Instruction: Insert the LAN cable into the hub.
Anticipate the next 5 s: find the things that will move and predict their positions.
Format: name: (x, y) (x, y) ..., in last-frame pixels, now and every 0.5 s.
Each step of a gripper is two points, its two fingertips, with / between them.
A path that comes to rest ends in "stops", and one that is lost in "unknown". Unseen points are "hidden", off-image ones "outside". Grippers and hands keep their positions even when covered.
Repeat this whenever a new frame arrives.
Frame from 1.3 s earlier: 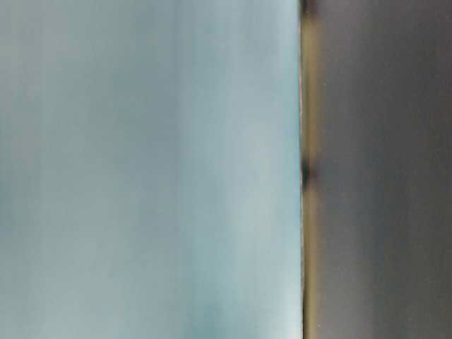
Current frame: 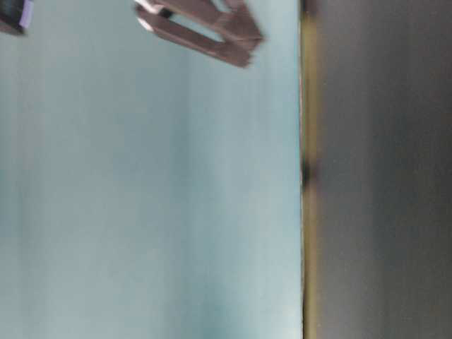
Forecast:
grey USB hub: hidden hidden hidden hidden hidden (392, 291) (372, 302) (371, 303) (365, 298) (363, 288) (364, 281)
right gripper: (264, 39)/(249, 65) (288, 41)/(269, 67) (298, 41)/(278, 67) (302, 39)/(283, 65) (319, 31)/(297, 59) (415, 67)/(375, 86) (451, 110)/(449, 126) (451, 110)/(451, 127) (451, 114)/(451, 120) (421, 145)/(415, 150) (400, 168)/(391, 172)
left gripper: outside (400, 328)/(389, 320) (421, 322)/(415, 310) (451, 315)/(451, 297) (451, 328)/(451, 311) (405, 323)/(376, 313) (379, 333)/(353, 324) (379, 333)/(352, 325) (372, 328)/(345, 320) (372, 319)/(343, 310) (373, 312)/(343, 303)

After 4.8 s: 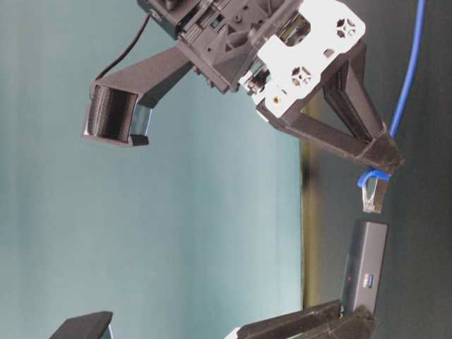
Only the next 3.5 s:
blue LAN cable: (399, 112) (400, 114) (409, 114) (419, 113) (423, 113) (424, 115) (425, 121) (429, 130)
grey USB hub: (362, 282) (367, 280) (367, 278) (371, 271) (374, 270) (381, 273) (386, 271) (389, 267)
right gripper: (400, 166)/(391, 170) (400, 171)/(391, 175) (410, 173)/(400, 177) (417, 167)/(407, 171) (426, 161)/(417, 165) (427, 164)/(417, 168) (428, 166)/(418, 171) (433, 166)/(423, 171)
left gripper: (371, 313)/(341, 304) (376, 310)/(346, 302) (375, 309)/(345, 300) (380, 299)/(349, 291) (383, 297)/(352, 289) (389, 301)/(358, 292) (395, 299)/(363, 289) (399, 293)/(368, 283)

